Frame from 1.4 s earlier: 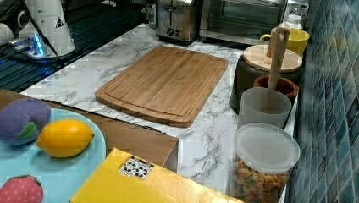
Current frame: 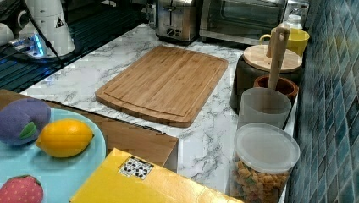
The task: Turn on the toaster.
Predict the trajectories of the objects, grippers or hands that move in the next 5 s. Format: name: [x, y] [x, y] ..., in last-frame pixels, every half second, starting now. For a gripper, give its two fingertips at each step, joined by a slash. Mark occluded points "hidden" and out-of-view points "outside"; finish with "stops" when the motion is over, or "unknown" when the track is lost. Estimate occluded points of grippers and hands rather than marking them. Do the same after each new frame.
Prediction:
black toaster lever: [170, 8] [170, 8] [170, 8] [170, 8] [170, 8] [170, 9] [169, 14] [169, 20] [169, 21] stops
black robot gripper: outside outside outside outside [168, 2]/[172, 2] [168, 6]/[171, 7] [168, 12]/[171, 12] [168, 17]/[171, 18] stops

